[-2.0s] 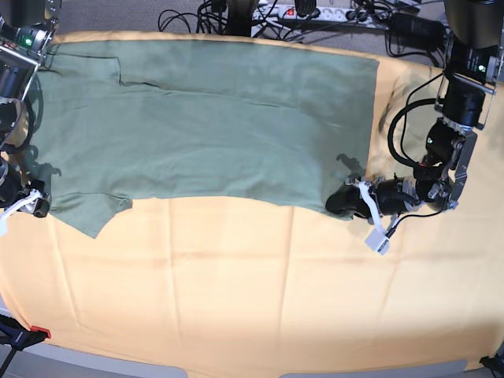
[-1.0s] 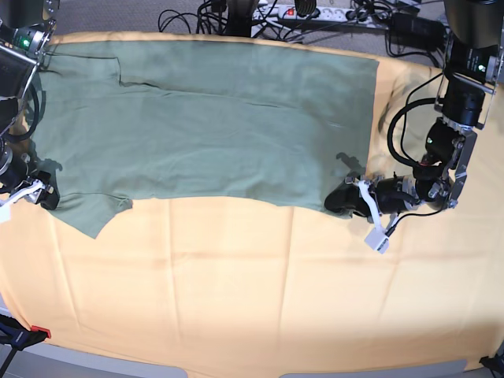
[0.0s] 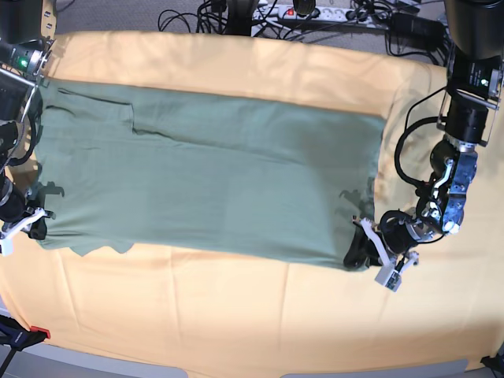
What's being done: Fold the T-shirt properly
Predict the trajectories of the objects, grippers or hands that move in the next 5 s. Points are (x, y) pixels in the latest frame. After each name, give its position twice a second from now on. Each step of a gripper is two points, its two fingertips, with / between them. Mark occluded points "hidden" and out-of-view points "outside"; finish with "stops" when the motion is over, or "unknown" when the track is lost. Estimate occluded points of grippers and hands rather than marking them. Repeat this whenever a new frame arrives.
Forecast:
green T-shirt: (200, 175) (197, 179) (198, 172) (195, 165) (193, 160) (192, 157) (191, 153) stops
robot's left gripper: (353, 267)/(352, 266) (329, 256)/(328, 255) (331, 232)/(330, 231) (343, 228)/(343, 228) (350, 223)/(349, 222) (352, 196)/(351, 196) (362, 201)/(350, 190) (362, 201)/(350, 190) (363, 201)/(350, 190) (363, 201)/(350, 190) (362, 206)/(349, 195)
robot's right gripper: (40, 244)/(38, 244) (54, 244)/(52, 244) (66, 221)/(63, 221) (50, 217)/(48, 217) (46, 211)/(44, 212) (45, 206)/(43, 207) (42, 219)/(22, 224) (58, 242)/(38, 244) (87, 223)/(65, 222) (98, 224)/(96, 224) (96, 222)/(95, 222)

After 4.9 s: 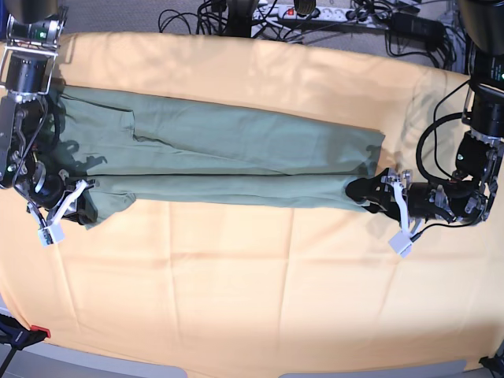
robot's left gripper: (362, 205)/(349, 194) (360, 208)/(348, 198) (361, 209)/(348, 198) (361, 209)/(348, 198) (371, 226)/(358, 217) (448, 267)/(435, 263) (450, 254)/(436, 251) (450, 255)/(437, 252) (433, 207)/(421, 206) (383, 185)/(373, 185) (359, 180)/(349, 179)
robot's right gripper: (95, 227)/(94, 228) (93, 189)/(91, 190) (90, 166)/(88, 168) (86, 149)/(84, 150) (67, 163)/(61, 168) (79, 178)/(79, 179) (84, 155)/(83, 155) (68, 169)/(67, 169) (76, 150)/(75, 150) stops

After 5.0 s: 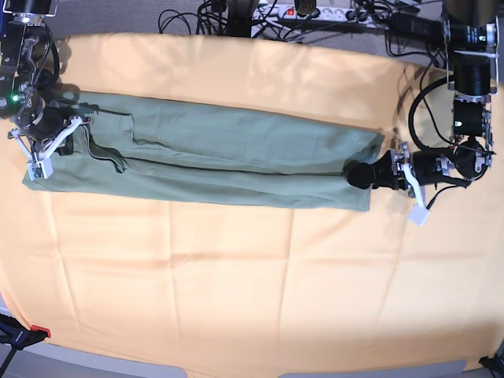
green T-shirt: (194, 153) (194, 153) (194, 153) (194, 153) (194, 153) (194, 154) (194, 154) (194, 154) (186, 153) (163, 152) (154, 151)
robot's left gripper: (359, 180)/(349, 179) (371, 193)/(360, 191) (371, 188)/(358, 187) (345, 171)/(338, 168) (342, 169)/(341, 168) (351, 184)/(340, 181) (349, 180)/(347, 179) (346, 187)/(344, 186) (336, 193)/(335, 191) (262, 185)/(261, 184) (217, 185)/(216, 183)

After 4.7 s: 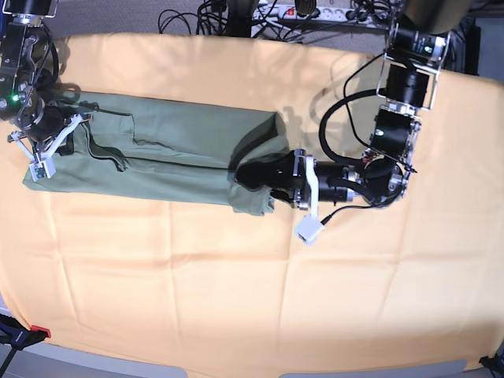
green T-shirt: (154, 151) (153, 151) (151, 151) (150, 150) (150, 149) (149, 148) (148, 146) (146, 145) (142, 148) (152, 150) (172, 152)
robot's left gripper: (241, 181)/(240, 180) (212, 186)/(211, 184) (211, 197)/(201, 179) (240, 225)/(240, 225) (320, 230)/(319, 230) (357, 227)/(357, 227) stops
robot's right gripper: (78, 150)/(77, 150) (78, 150)/(77, 150) (78, 150)/(77, 150) (70, 162)/(60, 163) (7, 173)/outside (29, 143)/(18, 131) (73, 136)/(65, 132) (50, 141)/(48, 141) (41, 171)/(38, 172) (118, 171)/(114, 173) (212, 154)/(209, 157)

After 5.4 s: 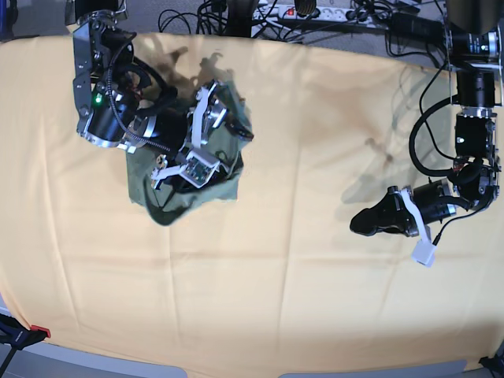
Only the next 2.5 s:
green T-shirt: (187, 154) (193, 155) (197, 157) stops
robot's right gripper: (255, 139)/(232, 174) (262, 144)/(247, 170) (189, 192)/(188, 193) (184, 141)/(183, 143) (181, 137)/(180, 138) (209, 113)/(208, 115)

